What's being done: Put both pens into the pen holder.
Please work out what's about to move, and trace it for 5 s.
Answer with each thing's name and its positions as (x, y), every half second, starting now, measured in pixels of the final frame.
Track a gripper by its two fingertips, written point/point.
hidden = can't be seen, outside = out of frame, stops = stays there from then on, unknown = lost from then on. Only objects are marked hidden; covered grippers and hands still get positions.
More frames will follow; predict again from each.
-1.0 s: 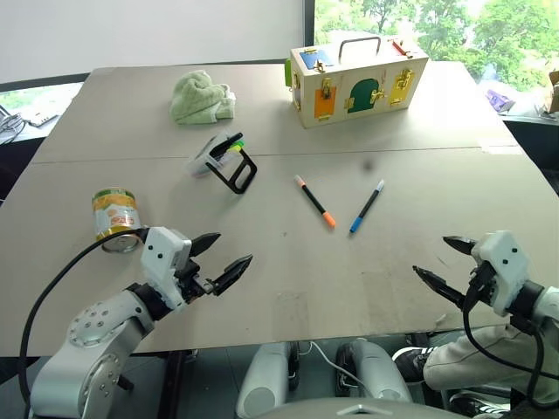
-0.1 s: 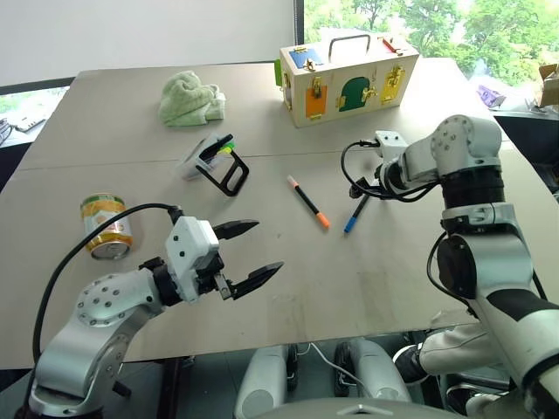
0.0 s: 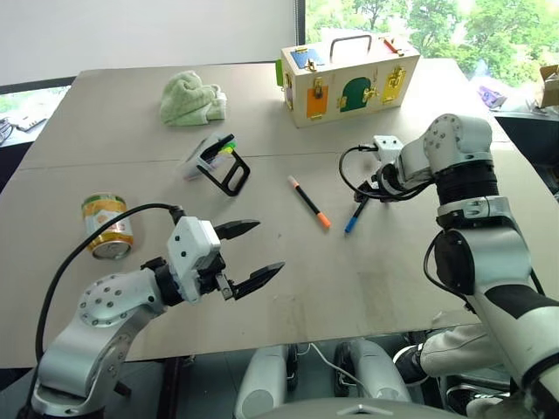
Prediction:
black pen with blue cap: (362, 206) (376, 214) (352, 209) (328, 205) hidden hidden hidden hidden hidden hidden hidden
black pen with orange cap: (309, 202) (309, 202) (309, 202) (309, 202) (310, 202) (312, 202) (314, 202) (315, 201) stops
left gripper: (260, 222)/(285, 263) (259, 214)/(288, 241) (284, 202)/(302, 218) (309, 189)/(315, 195) (286, 178)/(292, 183) (255, 161)/(261, 166) (224, 144)/(230, 149) (242, 151)/(259, 160) (267, 159)/(295, 168) (295, 187)/(325, 186) (303, 187)/(313, 186)
right gripper: (372, 199)/(359, 195) (369, 200)/(362, 203) (345, 196)/(339, 201) (321, 191)/(316, 199) (337, 183)/(329, 204) (356, 171)/(343, 209) (375, 159)/(357, 213) (373, 163)/(355, 213) (371, 168)/(353, 214) (421, 193)/(404, 236) (428, 194)/(407, 237)

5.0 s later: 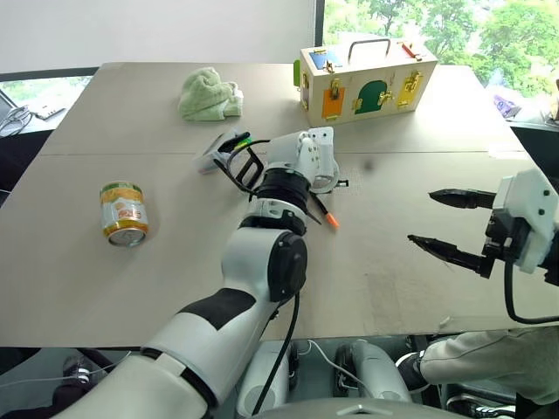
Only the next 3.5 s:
black pen with orange cap: (319, 202) (305, 209) (307, 208) (307, 209) (296, 187) (282, 146) (267, 117) (247, 135)
left gripper: (303, 187)/(313, 186) (285, 178)/(296, 179) (282, 186)/(301, 185) (289, 197)/(308, 194) (296, 174)/(302, 175) (291, 134)/(295, 137) (284, 105)/(286, 111) (265, 123)/(266, 128)
right gripper: (428, 194)/(407, 237) (428, 192)/(407, 234) (427, 191)/(405, 233) (426, 192)/(405, 234) (423, 182)/(399, 224) (416, 166)/(390, 209) (411, 152)/(383, 197) (411, 150)/(382, 196)

